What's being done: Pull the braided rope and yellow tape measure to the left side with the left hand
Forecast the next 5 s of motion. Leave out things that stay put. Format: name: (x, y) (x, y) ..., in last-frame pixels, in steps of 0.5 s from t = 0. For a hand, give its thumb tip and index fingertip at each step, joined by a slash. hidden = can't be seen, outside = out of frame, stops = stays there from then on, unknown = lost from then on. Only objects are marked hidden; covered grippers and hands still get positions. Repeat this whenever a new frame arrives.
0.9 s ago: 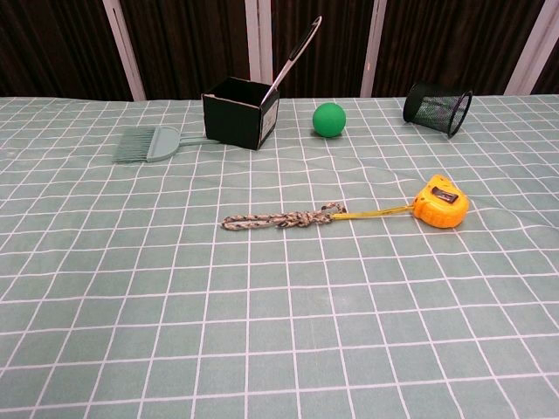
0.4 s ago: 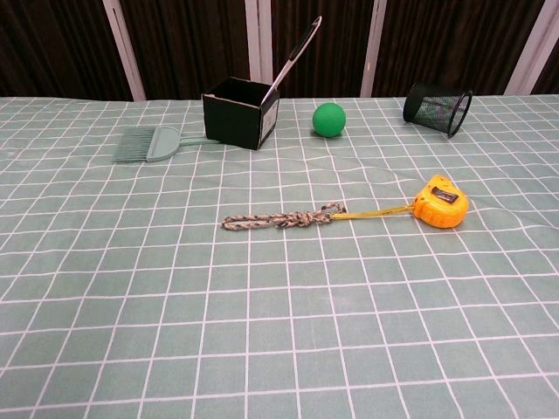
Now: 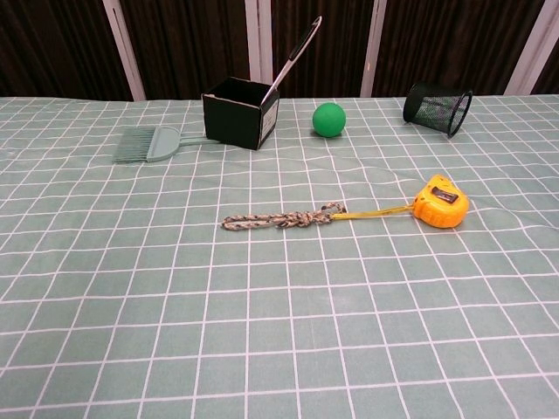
braided rope: (286, 218) (286, 218) (286, 218) (286, 218) (286, 218) (286, 218) (286, 218) (286, 219) (286, 221) (280, 217) (254, 198)
yellow tape measure: (438, 203) (438, 203) (438, 203) (438, 203) (438, 203) (438, 203) (438, 203) (438, 203) (438, 203) (436, 203) (412, 204)
left robot hand: outside outside (52, 175)/(88, 121) (153, 198)/(174, 165) (210, 217)/(222, 196) (231, 229)/(238, 213) (238, 230)/(243, 220) (241, 232)/(246, 223) (239, 230)/(245, 223) (232, 223)/(237, 217) (205, 194)/(210, 189)

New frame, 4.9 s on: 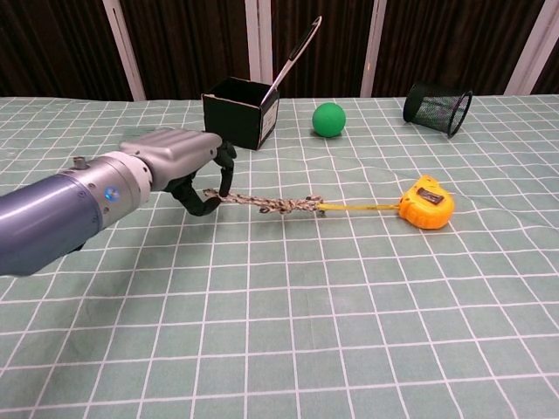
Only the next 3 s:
braided rope: (266, 203) (206, 179) (98, 169) (12, 161) hidden (7, 203) (7, 203)
yellow tape measure: (425, 203) (362, 206) (246, 208) (139, 210) (99, 211) stops
left robot hand: (218, 201)/(223, 196) (152, 168)/(158, 162) outside outside outside outside outside

